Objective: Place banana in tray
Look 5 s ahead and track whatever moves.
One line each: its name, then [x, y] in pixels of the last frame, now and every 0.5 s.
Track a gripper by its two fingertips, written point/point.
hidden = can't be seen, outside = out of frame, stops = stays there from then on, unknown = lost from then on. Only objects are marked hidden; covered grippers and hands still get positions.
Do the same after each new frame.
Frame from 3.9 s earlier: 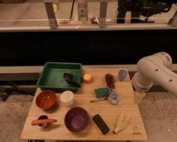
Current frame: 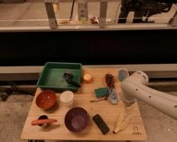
yellow banana: [122, 123] [122, 123] [122, 123] [122, 123] [122, 123] [121, 123] [119, 119] [116, 116] [113, 112] [111, 108] [108, 105]
robot's right gripper: [129, 112]/[118, 94] [128, 113]/[117, 96] [130, 116]/[118, 99] [132, 120]/[119, 103] [133, 124]/[118, 107] [131, 124]/[118, 110] [127, 122]/[119, 114] [122, 117]/[121, 116] [121, 111]/[121, 110] [117, 104]/[116, 103] [113, 100]/[112, 99]

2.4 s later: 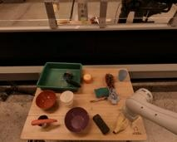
yellow banana: [122, 123] [119, 120] [116, 116] [114, 113] [111, 109] [109, 106] [106, 102] [101, 101] [99, 105] [99, 107] [98, 107]
robot's right gripper: [132, 125]/[117, 109] [127, 123]/[119, 114] [123, 118]/[121, 116] [122, 112]/[121, 111] [119, 106]/[118, 105] [114, 101]/[113, 100] [110, 100]/[105, 95] [106, 100]/[97, 91] [101, 97]/[96, 92] [102, 99]/[90, 88] [102, 100]/[89, 87]

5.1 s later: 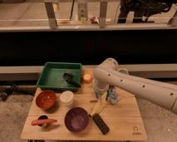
yellow banana: [98, 107] [98, 107] [98, 107] [98, 107] [98, 106] [97, 105] [95, 101] [89, 85] [78, 78] [71, 76] [67, 74]
robot's right gripper: [102, 100]/[89, 87] [106, 106]/[92, 92] [106, 109]/[92, 97] [105, 111]/[91, 100] [101, 109]/[95, 104] [98, 107]/[97, 106] [97, 101]/[96, 100] [92, 83]/[91, 82] [78, 78]/[77, 77] [70, 74]/[69, 74] [68, 73]/[67, 72]

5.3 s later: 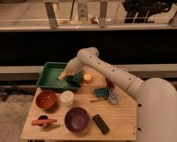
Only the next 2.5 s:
yellow banana: [66, 72] [63, 72] [63, 74] [64, 79] stops
robot's right gripper: [67, 73]/[64, 70] [69, 76]/[58, 65] [68, 77]/[56, 64] stops

